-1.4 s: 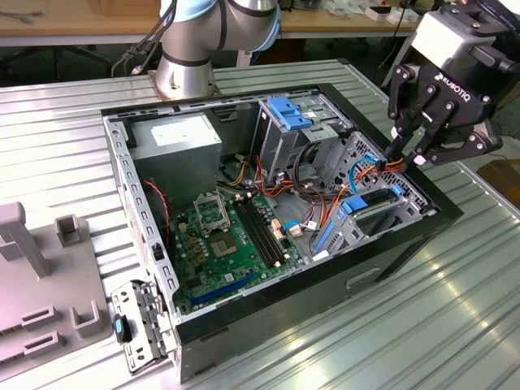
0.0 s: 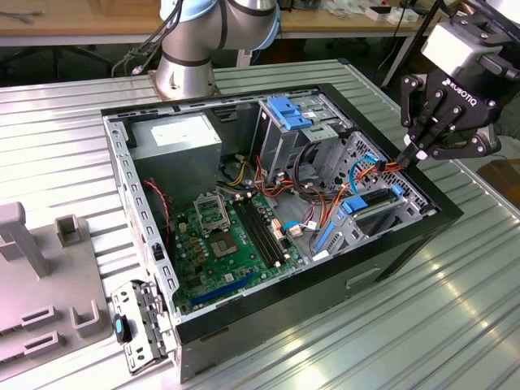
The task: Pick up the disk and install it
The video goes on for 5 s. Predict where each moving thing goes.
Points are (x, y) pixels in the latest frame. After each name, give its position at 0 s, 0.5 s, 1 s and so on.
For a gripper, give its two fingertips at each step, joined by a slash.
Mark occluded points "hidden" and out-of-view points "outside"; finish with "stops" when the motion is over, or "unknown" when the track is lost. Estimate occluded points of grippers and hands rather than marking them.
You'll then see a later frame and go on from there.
gripper: (408, 161)/(409, 162) (408, 162)/(408, 162) (404, 168)/(404, 168) (401, 171)/(402, 171) (399, 175)/(399, 175) (396, 179)/(396, 179) (396, 179)/(396, 179) (396, 179)/(396, 179) (396, 179)/(396, 179) (405, 176)/(405, 176) (405, 176)/(405, 176)

